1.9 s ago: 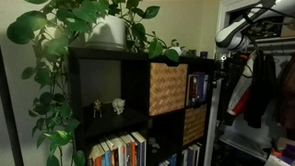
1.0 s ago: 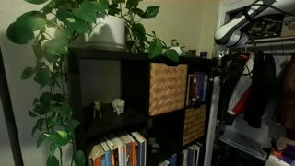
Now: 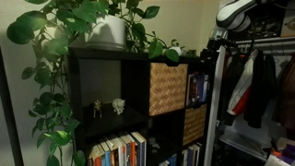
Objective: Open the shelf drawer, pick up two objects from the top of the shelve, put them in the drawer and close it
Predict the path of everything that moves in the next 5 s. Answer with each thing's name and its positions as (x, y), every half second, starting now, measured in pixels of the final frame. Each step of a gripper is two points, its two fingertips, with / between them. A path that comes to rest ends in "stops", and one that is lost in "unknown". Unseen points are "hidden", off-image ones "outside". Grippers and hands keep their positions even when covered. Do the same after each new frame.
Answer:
gripper: (210, 67)/(202, 66) (203, 67)/(198, 67) (193, 65)/(190, 67) (190, 66)/(187, 67) (185, 64)/(182, 67) (178, 64)/(176, 68) (172, 66)/(170, 71) (172, 66)/(171, 72) (172, 66)/(173, 73) (175, 73)/(179, 78) (177, 74)/(183, 79)

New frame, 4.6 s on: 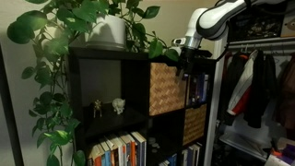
woven wicker drawer: (165, 88) (165, 88) (165, 88) (165, 88) (165, 88) (167, 88) (168, 89) (172, 90) stops
gripper: (177, 76)/(183, 80) (176, 72)/(180, 77) (172, 66)/(174, 73) (172, 65)/(174, 74) (172, 68)/(174, 77) (172, 68)/(176, 75) (176, 68)/(183, 74) (184, 70)/(193, 72) (182, 67)/(189, 70) (180, 61)/(183, 64) (183, 51)/(182, 54)

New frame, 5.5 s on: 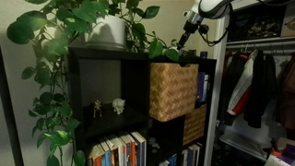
white rolled sock: (175, 52) (175, 52) (175, 52) (176, 51) (179, 50) (186, 51) (188, 56) (186, 62) (183, 68) hidden hidden
gripper: (182, 46)/(178, 50) (178, 49)/(174, 53) (177, 52)/(174, 56) (176, 53)/(174, 55) (180, 51)/(180, 52) (188, 52)/(188, 52) (189, 58)/(190, 59) (182, 65)/(183, 66) (182, 63)/(183, 64) (186, 52)/(185, 53) (186, 47)/(183, 49)

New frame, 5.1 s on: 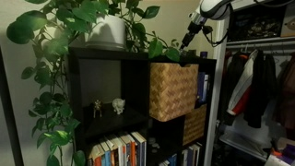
black-and-white striped sock: (184, 53) (184, 53) (184, 53) (184, 53) (185, 53) (186, 54) (190, 57) (188, 61) (186, 65) stops
gripper: (186, 46)/(182, 49) (186, 49)/(181, 52) (184, 52)/(179, 56) (182, 54)/(180, 56) (183, 54)/(182, 55) (186, 53)/(184, 54) (191, 56)/(191, 56) (189, 61)/(189, 62) (184, 66)/(185, 67) (184, 62)/(185, 64) (183, 60)/(183, 59)

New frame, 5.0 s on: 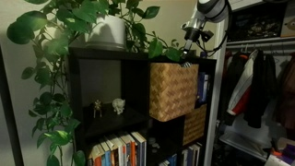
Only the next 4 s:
woven wicker drawer: (173, 91) (173, 91) (173, 91) (173, 91) (172, 91) (170, 90) (167, 88) stops
black-and-white striped sock: (186, 66) (186, 66) (186, 66) (186, 66) (185, 66) (182, 66) (177, 65) hidden hidden
gripper: (183, 60)/(183, 59) (185, 63)/(183, 62) (188, 63)/(187, 63) (190, 71)/(190, 71) (189, 73)/(188, 73) (186, 72)/(185, 72) (180, 72)/(179, 72) (178, 72)/(176, 72) (188, 68)/(185, 67)

